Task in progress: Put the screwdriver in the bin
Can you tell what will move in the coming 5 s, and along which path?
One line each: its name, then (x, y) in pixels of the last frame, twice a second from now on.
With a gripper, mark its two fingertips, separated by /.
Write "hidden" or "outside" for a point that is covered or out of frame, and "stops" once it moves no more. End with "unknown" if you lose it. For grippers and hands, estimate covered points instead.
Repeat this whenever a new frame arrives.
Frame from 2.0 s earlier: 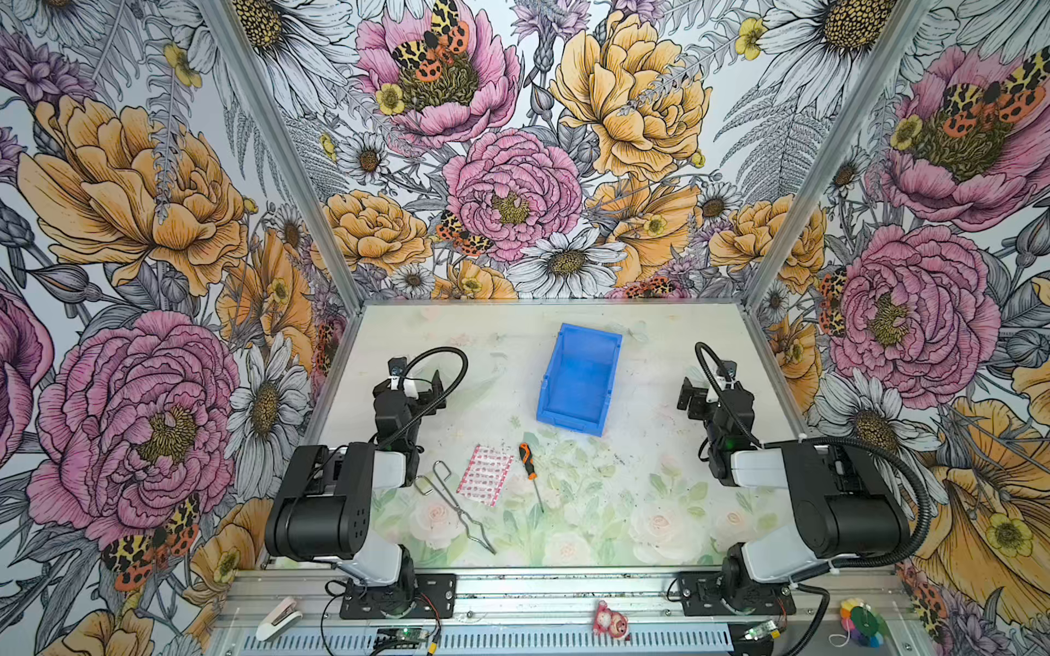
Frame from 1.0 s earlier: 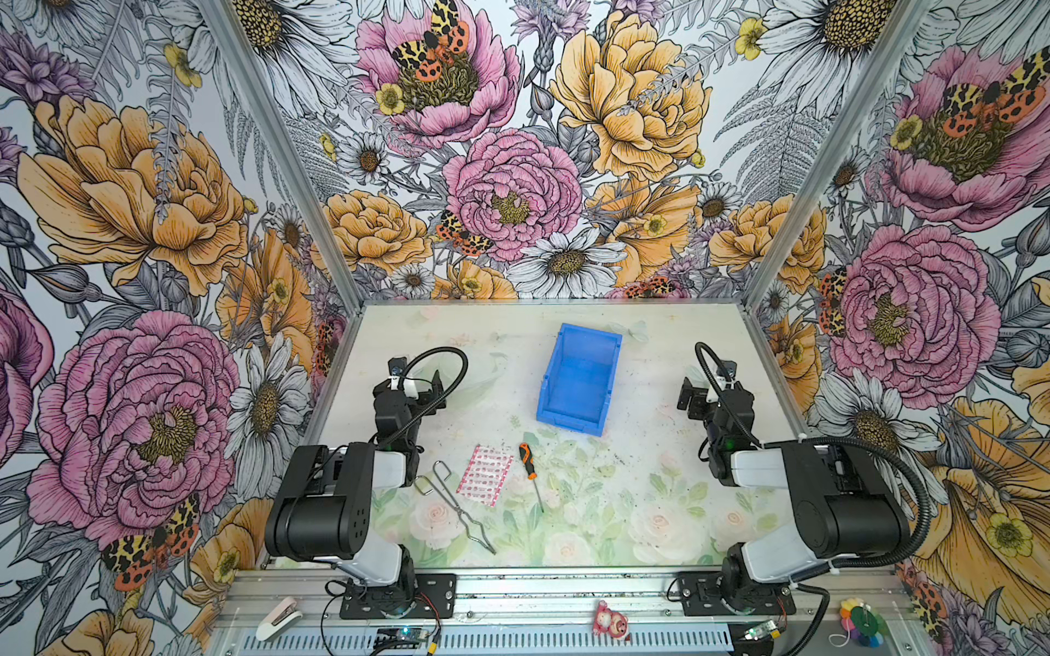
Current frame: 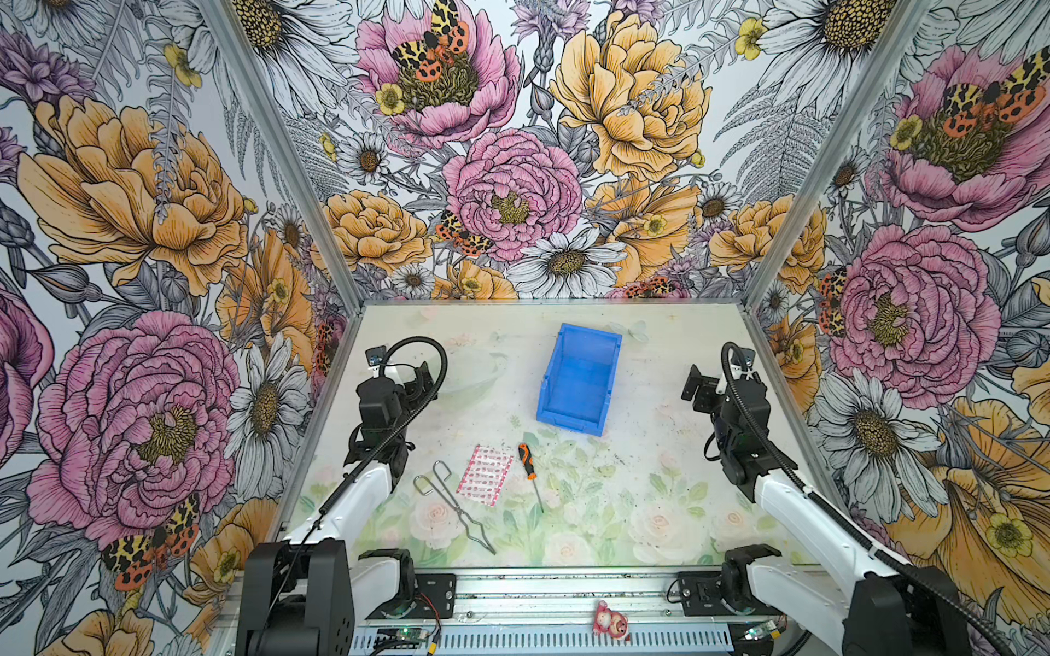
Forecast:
orange and black screwdriver: (532, 471) (532, 471) (532, 471) (532, 471) (532, 471) (532, 471) (532, 471) (536, 466) (540, 441) hidden hidden
left gripper: (390, 366)/(427, 362) (433, 387)/(466, 387) (461, 421)/(495, 425) (453, 435)/(482, 438) (451, 438)/(480, 441) (450, 440)/(479, 443) (448, 440)/(478, 443) (447, 439)/(477, 443) (445, 438)/(476, 441) (453, 435)/(482, 438) (461, 438)/(492, 441)
right gripper: (691, 367)/(720, 376) (658, 397)/(686, 400) (602, 471)/(619, 448) (556, 479)/(568, 454) (531, 481)/(544, 458) (520, 481)/(538, 459) (520, 478)/(540, 462) (526, 468)/(537, 461) (531, 444)/(541, 438) (553, 405)/(563, 400) (561, 371)/(573, 367)

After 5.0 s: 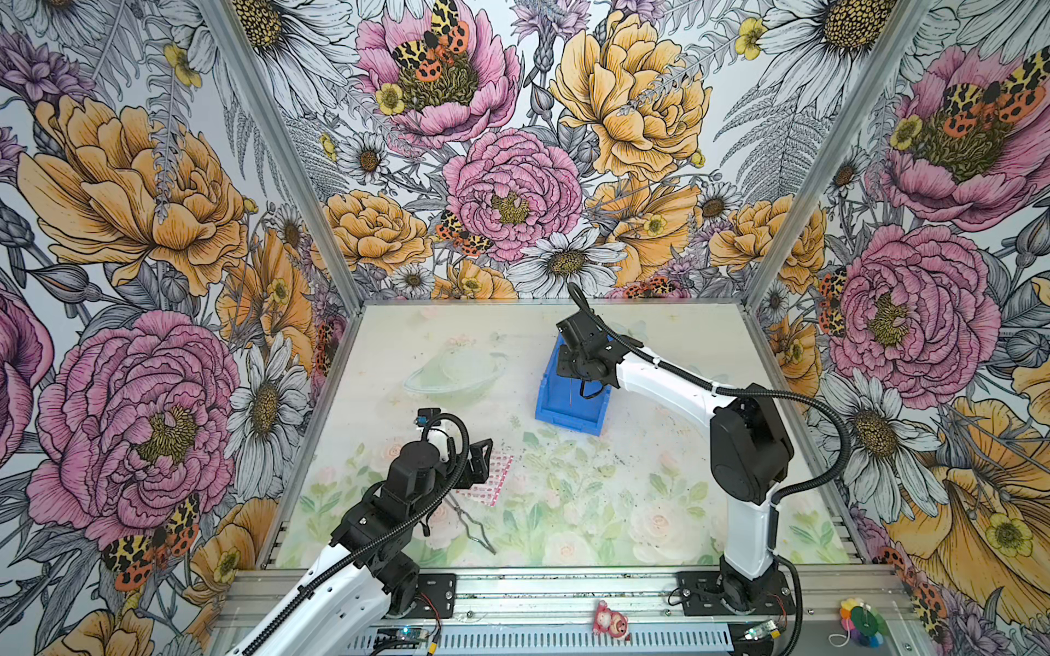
left gripper: (461, 438)/(492, 441) (461, 438)/(492, 440) (461, 438)/(492, 440) (461, 438)/(492, 440) (461, 438)/(491, 440) (450, 430)/(479, 430) (428, 415)/(459, 415) (414, 396)/(448, 395) (415, 379)/(449, 379) (415, 370)/(447, 370) (412, 369)/(445, 369)
right gripper: (561, 371)/(573, 367) (561, 372)/(573, 369) (559, 380)/(571, 377) (556, 380)/(576, 376) (559, 366)/(581, 362) (579, 354)/(600, 346) (646, 371)/(673, 367) (698, 398)/(724, 401) (715, 402)/(742, 410) (709, 391)/(737, 400) (703, 384)/(731, 392)

